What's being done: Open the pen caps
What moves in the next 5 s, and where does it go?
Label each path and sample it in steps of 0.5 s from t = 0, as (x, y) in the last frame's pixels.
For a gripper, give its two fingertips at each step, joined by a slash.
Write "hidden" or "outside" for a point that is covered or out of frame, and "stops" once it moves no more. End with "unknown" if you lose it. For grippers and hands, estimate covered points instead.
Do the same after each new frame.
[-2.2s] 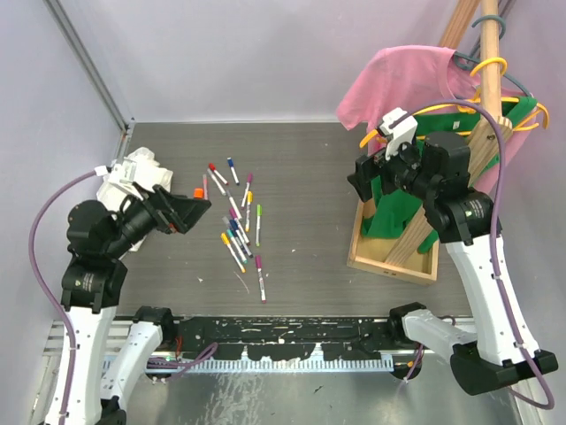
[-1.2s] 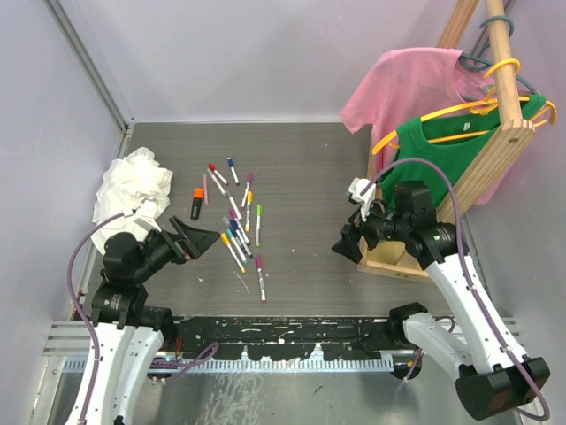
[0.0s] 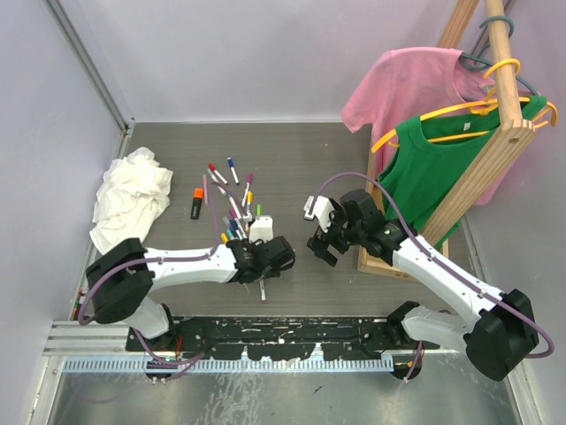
white pen with magenta end: (262, 283) (262, 283) (262, 284) (266, 284) (268, 278) (269, 280) (270, 276) (280, 255) (286, 242) (290, 232) (294, 222)
magenta pen cap: hidden hidden hidden hidden (270, 254) (272, 255) (273, 252) (279, 228) (282, 216) (283, 207) (284, 199)
robot's left gripper: (257, 266)/(274, 266) (253, 271)/(268, 270) (260, 271)/(266, 270) (265, 271)/(268, 271) (268, 264)/(270, 264) (269, 266)/(272, 266) (271, 265)/(274, 265) (284, 245)/(286, 245) (274, 207)/(275, 207) (283, 197)/(284, 197) (280, 201)/(291, 202)
robot's right gripper: (316, 253)/(328, 227) (316, 253)/(329, 226) (317, 253)/(329, 227) (322, 251)/(334, 228) (358, 240)/(367, 227) (386, 244)/(390, 239) (411, 251)/(417, 243) (356, 258)/(361, 238) (298, 235)/(304, 218) (284, 222)/(287, 214) (286, 223)/(287, 222)

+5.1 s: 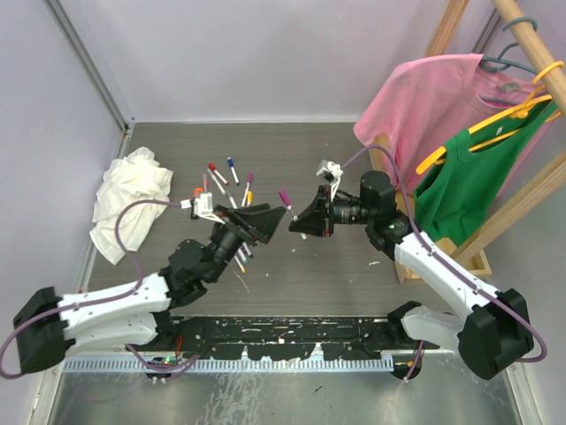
white pen with magenta end: (295, 220) (300, 225) (302, 226) (303, 227) (302, 231) (301, 232) (302, 231) (303, 228) (304, 223) (305, 218) (335, 186)
magenta pen cap: (284, 197) (286, 205) hidden (290, 212) (289, 213) hidden hidden hidden hidden (249, 146) (301, 144)
robot's left gripper: (269, 204)/(283, 207) (253, 208)/(276, 198) (270, 209)/(291, 200) (283, 205)/(291, 201) (284, 206)/(288, 204) (288, 205)/(295, 203) (284, 204)/(296, 199) (290, 207)/(294, 205) (272, 177)/(274, 176) (246, 140)/(247, 139) (308, 144)/(309, 143)
robot's right gripper: (289, 226)/(290, 224) (296, 230)/(296, 228) (298, 231)/(299, 229) (298, 232)/(298, 230) (296, 240)/(298, 233) (293, 238)/(293, 237) (296, 233)/(297, 231) (296, 233)/(297, 231) (295, 224)/(296, 222) (301, 225)/(302, 223) (333, 193)/(336, 192)

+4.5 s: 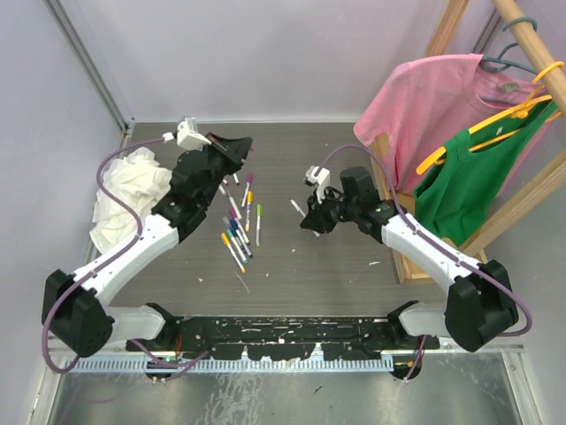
white pen with magenta end: (305, 218) (337, 183) (350, 169) (358, 170) (359, 172) (357, 173) (355, 174) (354, 174) (352, 175) stops
magenta pen cap: (249, 146) (306, 144) (324, 151) (326, 154) (326, 155) (326, 155) (324, 156) (322, 157) (319, 158) stops
robot's left gripper: (247, 141)/(249, 140) (310, 143)/(312, 142) (327, 152)/(329, 150) (326, 153)/(328, 151) (325, 154)/(329, 150) (325, 154)/(329, 149) (322, 156)/(327, 150) (320, 156)/(327, 148) (316, 156)/(328, 145) (312, 155)/(326, 142) (305, 154)/(320, 141)
robot's right gripper: (302, 223)/(304, 221) (335, 191)/(337, 190) (354, 168)/(357, 167) (356, 173)/(359, 172) (356, 176)/(362, 173) (356, 176)/(360, 174) (354, 177)/(357, 176) (353, 178)/(356, 177) stops

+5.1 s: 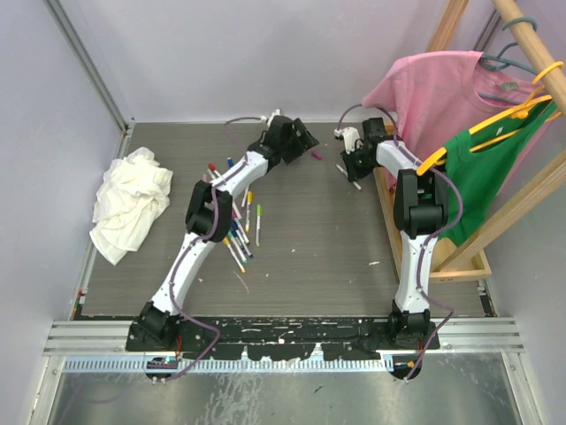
white pen with green end: (258, 230) (258, 230) (258, 230) (258, 230) (258, 230) (258, 230) hidden hidden (262, 228) (266, 223) (272, 217)
green pen cap: (259, 210) (259, 210) (259, 210) (259, 210) (259, 210) hidden hidden hidden (266, 205) (268, 199) (272, 191)
robot's left gripper: (302, 154)/(318, 142) (270, 156)/(291, 154) (228, 208)/(255, 210) (229, 225)/(256, 227) (248, 220)/(276, 225) (261, 216)/(271, 217) (254, 223)/(266, 225) (261, 224)/(263, 224) (263, 219)/(265, 219) (260, 218)/(262, 218) (270, 207)/(271, 207)
robot's right gripper: (349, 181)/(351, 179) (346, 185)/(353, 180) (336, 188)/(344, 181) (323, 208)/(330, 198) (317, 213)/(323, 204) (315, 211)/(322, 202) (315, 211)/(322, 202) (313, 213)/(320, 205) (304, 222)/(311, 215) (290, 223)/(295, 213) (276, 227)/(280, 217)

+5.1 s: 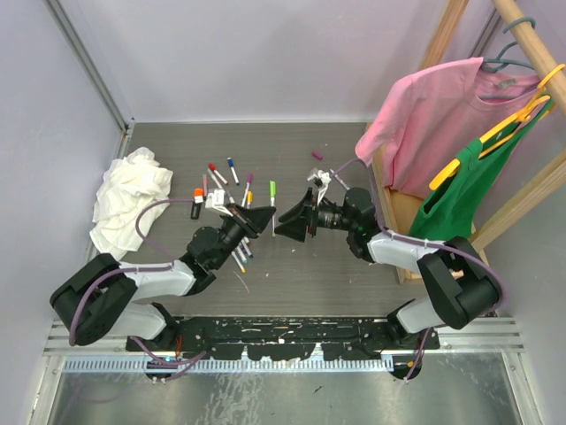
white pen with green end: (273, 215) (278, 214) (281, 214) (285, 213) (292, 218) (292, 220) (291, 222) (293, 222) (298, 222) (316, 211) (331, 197)
green pen cap: (272, 189) (275, 187) (278, 188) (278, 188) (280, 195) (280, 197) (278, 199) (273, 186) (267, 161) (276, 157) hidden
robot's left gripper: (272, 207)/(273, 207) (277, 205)/(278, 205) (277, 206)/(283, 207) (255, 202)/(267, 205) (267, 202)/(276, 207) (279, 201)/(283, 202) (282, 200)/(283, 201) (289, 206)/(290, 206) (277, 171)/(278, 171) (280, 154)/(281, 154) (301, 168)/(302, 167)
robot's right gripper: (275, 228)/(279, 218) (274, 227)/(278, 221) (277, 223)/(277, 223) (283, 218)/(283, 217) (291, 229)/(291, 227) (291, 232)/(291, 231) (290, 234)/(290, 233) (287, 233)/(288, 227) (287, 222)/(287, 220) (310, 204)/(312, 203) (328, 198)/(330, 196)

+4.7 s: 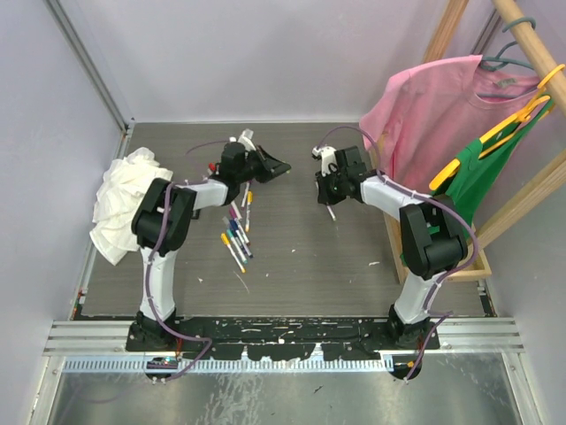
white pen with green end: (326, 202) (334, 193) stops
green pen cap: (287, 169) hidden (307, 167) (314, 163) stops
robot's left gripper: (289, 168)/(290, 167) (305, 166)/(307, 165) (307, 168)/(309, 166) (302, 170)/(316, 160) (300, 169)/(320, 156) (299, 168)/(320, 154) (299, 168)/(319, 154) (298, 160)/(316, 146) (298, 158)/(315, 146) (301, 154)/(317, 142) (265, 163)/(284, 153)
robot's right gripper: (320, 200)/(322, 199) (330, 193)/(332, 191) (334, 191)/(337, 189) (332, 192)/(337, 189) (332, 193)/(340, 188) (330, 194)/(341, 188) (329, 188)/(343, 179) (327, 190)/(342, 181) (326, 190)/(341, 182) stops

